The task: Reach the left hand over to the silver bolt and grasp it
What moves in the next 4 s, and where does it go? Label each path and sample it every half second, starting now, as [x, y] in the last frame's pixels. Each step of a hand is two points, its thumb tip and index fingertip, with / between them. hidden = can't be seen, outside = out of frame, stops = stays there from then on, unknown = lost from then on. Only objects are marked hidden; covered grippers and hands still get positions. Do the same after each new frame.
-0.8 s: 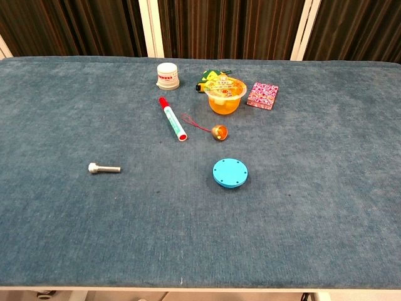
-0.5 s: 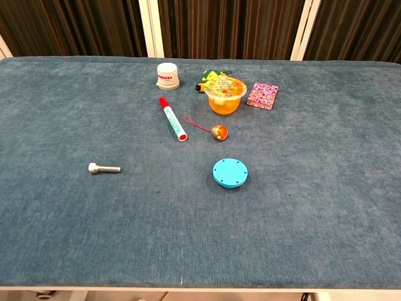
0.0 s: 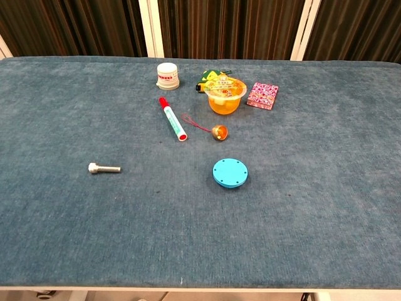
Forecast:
silver bolt: [103, 169] [103, 169] [103, 169] [103, 169] [103, 169] [103, 169] [103, 168] [99, 156] [93, 139]
left robot hand: outside [14, 150]/[42, 102] [49, 160]/[72, 120] [81, 170]/[97, 144] [94, 177]/[107, 156] [101, 175]/[108, 160] [102, 173]/[107, 162] [99, 161]/[102, 152] [93, 144]/[96, 135]

